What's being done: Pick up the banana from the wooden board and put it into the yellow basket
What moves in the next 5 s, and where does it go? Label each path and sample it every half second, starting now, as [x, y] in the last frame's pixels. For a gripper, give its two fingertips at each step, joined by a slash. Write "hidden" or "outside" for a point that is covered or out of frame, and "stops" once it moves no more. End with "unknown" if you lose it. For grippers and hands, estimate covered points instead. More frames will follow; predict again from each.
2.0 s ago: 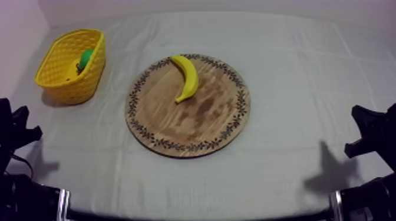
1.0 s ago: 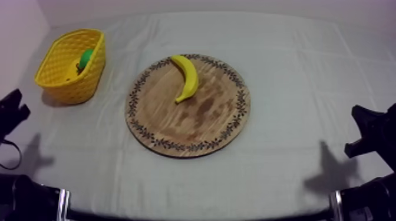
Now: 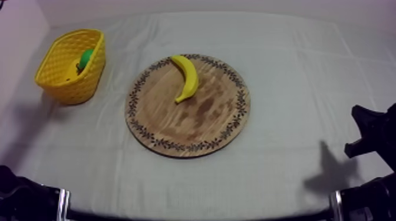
yellow banana: [189, 77] [189, 77] [189, 77] [189, 77] [189, 77] [189, 77] [189, 77] [189, 77] [188, 75] [186, 71] [179, 49]
robot's left gripper: outside outside outside [163, 5]/[163, 5] [162, 7]/[169, 7] [141, 23]/[182, 26] [151, 50]/[191, 53] [163, 64]/[199, 66] [168, 72]/[200, 74] [182, 69]/[195, 70] [174, 42]/[187, 42]

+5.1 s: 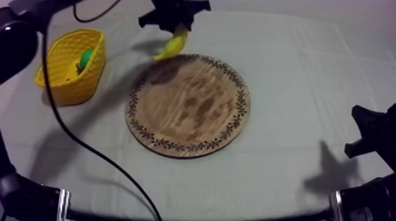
yellow banana: [176, 40] [119, 14] [48, 3] [38, 12] [51, 29] [59, 47] [61, 55] [63, 61] [66, 67] stops
robot's left gripper: [169, 32]/[184, 32] outside outside [39, 0]/outside [49, 19]/[62, 18] [59, 38]/[71, 37] [60, 50]/[72, 49] [54, 50]/[76, 48] [47, 35]/[68, 32] [25, 20]/[37, 18] outside/[2, 49]

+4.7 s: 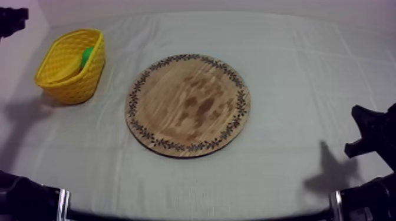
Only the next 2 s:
robot's left gripper: [13, 27]/[22, 26] outside [10, 97]/[10, 97] [25, 113]/[25, 113] [25, 115]/[25, 115]

